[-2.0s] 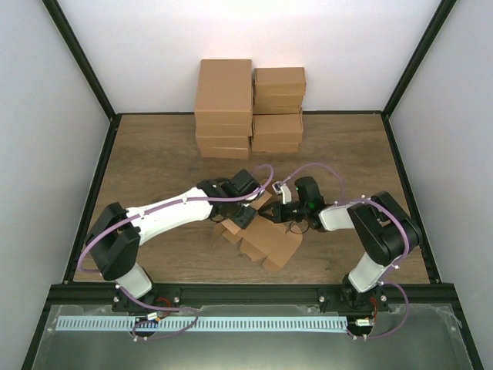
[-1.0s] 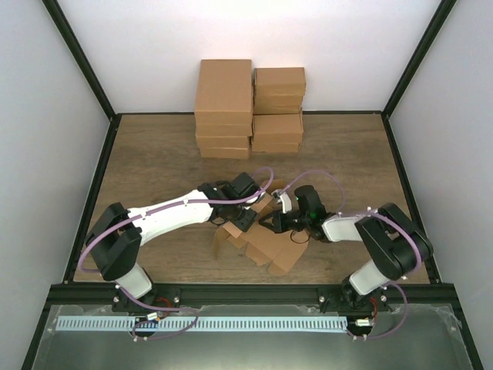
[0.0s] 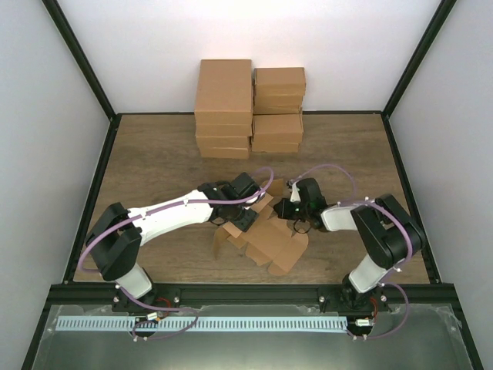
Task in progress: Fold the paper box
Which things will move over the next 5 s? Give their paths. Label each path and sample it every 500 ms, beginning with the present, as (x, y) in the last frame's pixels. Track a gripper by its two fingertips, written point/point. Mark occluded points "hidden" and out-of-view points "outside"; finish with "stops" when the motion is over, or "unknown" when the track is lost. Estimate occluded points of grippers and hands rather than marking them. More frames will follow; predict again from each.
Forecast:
robot's right gripper: (275, 208)/(275, 208) (261, 213)/(261, 213) (261, 220)/(261, 220) (266, 211)/(266, 211) (277, 204)/(277, 204) (275, 207)/(275, 207) (266, 207)/(266, 207) (262, 220)/(262, 220) (265, 217)/(265, 217) (274, 201)/(275, 201) (270, 192)/(272, 192)

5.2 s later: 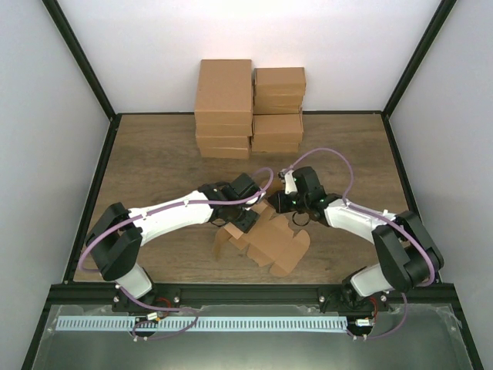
flat brown cardboard box blank: (265, 234) (264, 234) (263, 235) (263, 236) (259, 237) (254, 239) (253, 240) (253, 240) (251, 241) (247, 249) (246, 247)
robot's left gripper: (241, 212)/(254, 223) (241, 212)/(254, 223) (241, 213)/(254, 223) (240, 213)/(253, 224) (238, 213)/(251, 224) (232, 214)/(244, 226) (230, 215)/(243, 226) (231, 214)/(244, 226) (231, 215)/(244, 226) (233, 216)/(247, 226) (231, 212)/(254, 228)
robot's right gripper: (268, 200)/(270, 199) (263, 208)/(264, 208) (273, 199)/(274, 199) (279, 188)/(297, 181) (274, 188)/(289, 178) (259, 184)/(276, 167) (267, 188)/(277, 173) (266, 191)/(270, 182) (267, 196)/(267, 195) (264, 206)/(264, 205) (265, 203)/(266, 202)

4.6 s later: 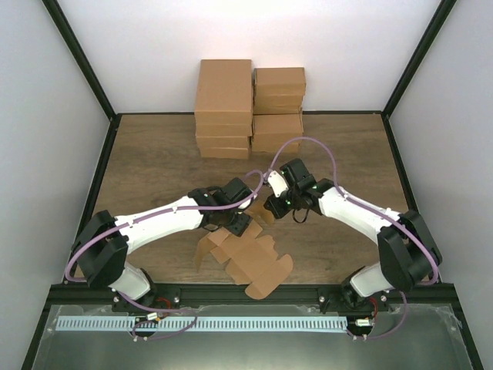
flat brown cardboard box blank: (246, 251) (246, 246) (245, 245) (245, 244) (244, 244) (247, 244) (249, 245) (250, 248) (252, 247) (246, 235) (244, 229)
robot's left gripper: (234, 216)/(247, 226) (229, 207)/(252, 221) (217, 203)/(235, 210) (221, 215)/(234, 219) (225, 219)/(235, 222) (230, 221)/(246, 229) (230, 220)/(246, 230) (232, 223)/(246, 232) (232, 223)/(244, 232) (226, 216)/(239, 224) (224, 205)/(237, 214)
robot's right gripper: (265, 206)/(265, 206) (265, 203)/(266, 202) (264, 199)/(265, 199) (264, 199)/(265, 198) (265, 200)/(265, 199) (266, 203)/(267, 203) (266, 203)/(266, 202) (264, 202)/(266, 200) (264, 211)/(274, 203) (266, 204)/(279, 197) (262, 211)/(272, 208)

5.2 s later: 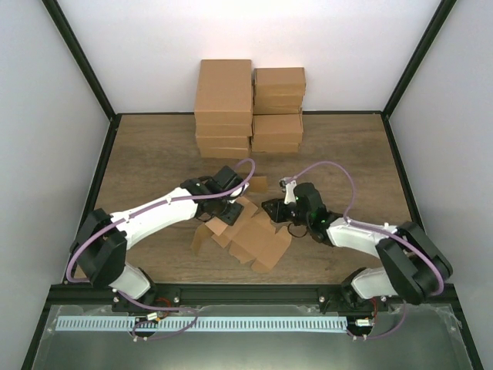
robot's right gripper: (262, 204)/(266, 204) (264, 204)/(264, 204) (257, 208)/(257, 208) (251, 209)/(251, 209) (245, 220)/(245, 220) (247, 222)/(247, 222) (251, 219)/(252, 219) (263, 202)/(264, 201) (266, 185)/(278, 181) (253, 180)/(263, 170) (255, 180)/(257, 175)

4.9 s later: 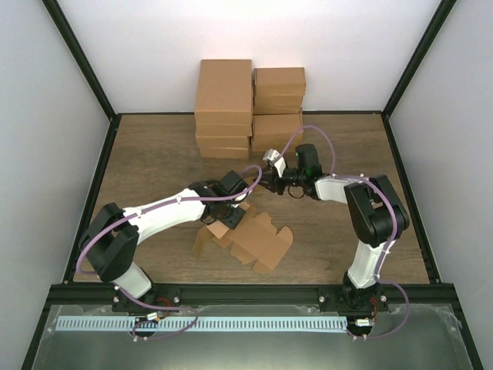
robot's right gripper: (255, 180)/(258, 174) (253, 189)/(254, 189) (254, 195)/(254, 195) (257, 201)/(257, 201) (253, 213)/(254, 212) (252, 218)/(254, 217) (250, 223)/(257, 220) (250, 223)/(261, 215) (263, 210)/(273, 203) (273, 197)/(285, 193) (267, 202)/(278, 197)

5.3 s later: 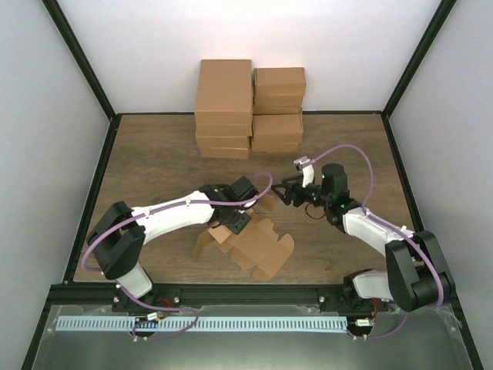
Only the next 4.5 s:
flat brown cardboard box blank: (248, 240) (248, 240) (248, 240) (248, 242) (248, 246) (249, 247) stops
robot's right gripper: (272, 187)/(283, 181) (264, 174)/(273, 171) (257, 204)/(264, 200) (256, 214)/(261, 209) (256, 220)/(260, 212) (252, 227)/(255, 218) (251, 232)/(254, 222) stops

